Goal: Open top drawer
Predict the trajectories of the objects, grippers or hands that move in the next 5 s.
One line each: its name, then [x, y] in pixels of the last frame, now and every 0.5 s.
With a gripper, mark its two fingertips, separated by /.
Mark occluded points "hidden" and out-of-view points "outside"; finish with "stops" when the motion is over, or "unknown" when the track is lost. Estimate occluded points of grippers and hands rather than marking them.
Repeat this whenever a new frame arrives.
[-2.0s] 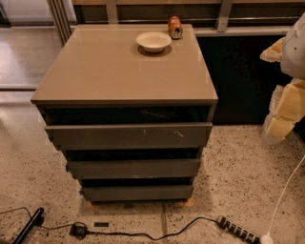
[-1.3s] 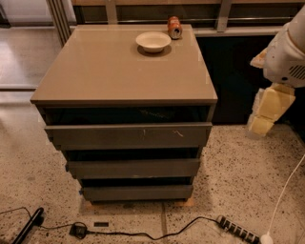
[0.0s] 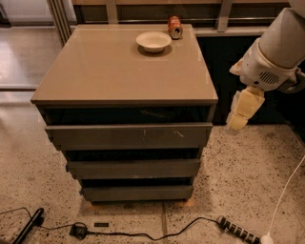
robot gripper with yellow fingers: [230, 71]/[231, 132] [226, 89]/[229, 149] [216, 111]/[221, 167] [212, 122]/[217, 175] [211, 127]/[216, 179] [209, 129]/[215, 180] [203, 131]/[211, 180] [197, 129]/[206, 179] [185, 127]/[200, 177] [184, 127]/[198, 177] [183, 122]/[188, 173]

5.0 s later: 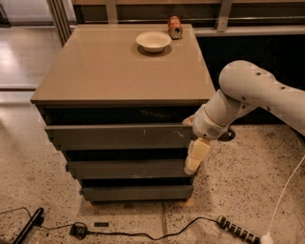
gray top drawer: [129, 131] [129, 131] [129, 131] [129, 131] [129, 131] [129, 131] [129, 131] [128, 132] [128, 133] [128, 138] [127, 139]
robot gripper with yellow fingers: [183, 122]/[188, 173] [180, 123]/[188, 173] [176, 121]/[184, 170] [172, 117]/[179, 165] [169, 115]/[174, 162] [168, 117]/[174, 164] [166, 118]/[170, 165] [166, 121]/[172, 170] [166, 124]/[174, 175] [167, 131]/[178, 183] [167, 132]/[179, 185]

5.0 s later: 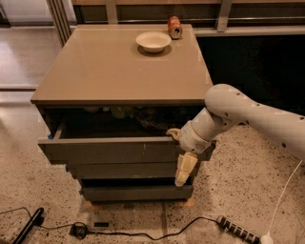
gray top drawer: [127, 139] [127, 141] [127, 142] [127, 142] [127, 142] [127, 142] [127, 142] [127, 142] [127, 142] [127, 143] [126, 146]
robot gripper with yellow fingers: [167, 132]/[179, 185] [168, 137]/[182, 190] [168, 138]/[184, 191] [167, 137]/[183, 188] [163, 128]/[177, 175] [161, 131]/[177, 178] [160, 134]/[178, 181] [162, 134]/[183, 181] [162, 135]/[184, 183] [161, 140]/[187, 190] [163, 148]/[192, 203]

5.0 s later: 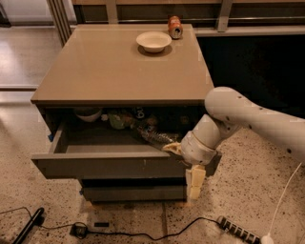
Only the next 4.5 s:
gray top drawer: [126, 146] [126, 148] [126, 149] [126, 150] [126, 151] [125, 153] [125, 154] [125, 156] [125, 159] [124, 160]
robot gripper with yellow fingers: [163, 148]/[192, 203] [163, 151]/[194, 206] [164, 153]/[197, 210] [164, 155]/[198, 213] [164, 158]/[199, 217] [163, 160]/[201, 221] [163, 163]/[202, 224] [164, 168]/[205, 230] [165, 173]/[209, 235] [165, 176]/[211, 239]

